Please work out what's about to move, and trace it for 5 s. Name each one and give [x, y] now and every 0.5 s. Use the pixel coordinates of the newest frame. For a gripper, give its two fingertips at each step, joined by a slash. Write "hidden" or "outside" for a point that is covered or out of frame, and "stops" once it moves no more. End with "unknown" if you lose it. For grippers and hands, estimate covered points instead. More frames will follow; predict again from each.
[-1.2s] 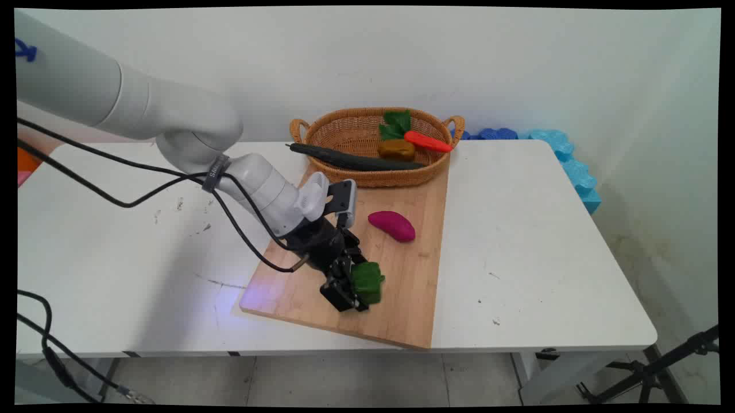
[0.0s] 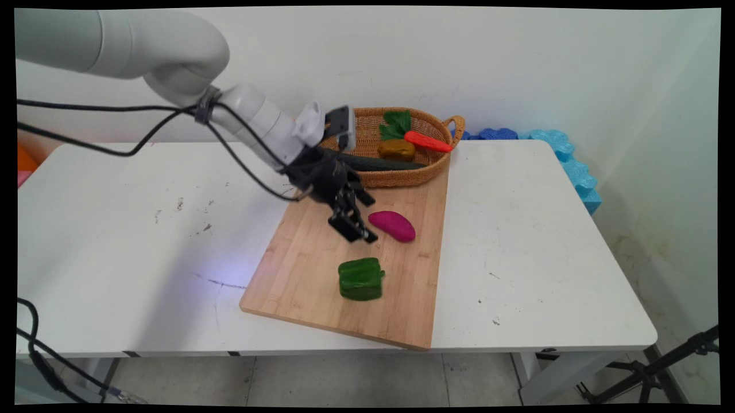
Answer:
brown potato: [396, 150] [396, 150] [396, 150] [396, 150] [396, 150] [396, 150] [396, 150] [394, 145] [392, 137] [380, 136] [364, 141]
black robot gripper: [373, 240]/[371, 201] [381, 190]/[377, 155] [382, 161]/[381, 130] [389, 154]/[388, 125] [397, 155]/[395, 129] [402, 158]/[401, 134] [403, 159]/[402, 138] [401, 154]/[400, 135] [398, 146]/[396, 127] [387, 146]/[385, 126] [370, 151]/[368, 130]

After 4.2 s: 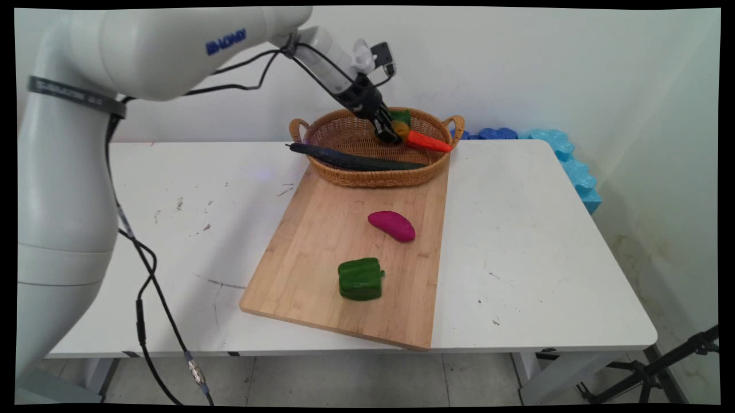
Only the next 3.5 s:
brown potato: [390, 133] [374, 138] [357, 143] [340, 155] [321, 198] [305, 236] [304, 251] [304, 266]
black robot gripper: [397, 142]/[395, 124] [381, 148]/[378, 128] [364, 154]/[361, 132] [346, 167]/[344, 144] [327, 211]/[325, 187] [311, 249]/[310, 224] [310, 264]/[310, 239] [308, 280]/[309, 255]

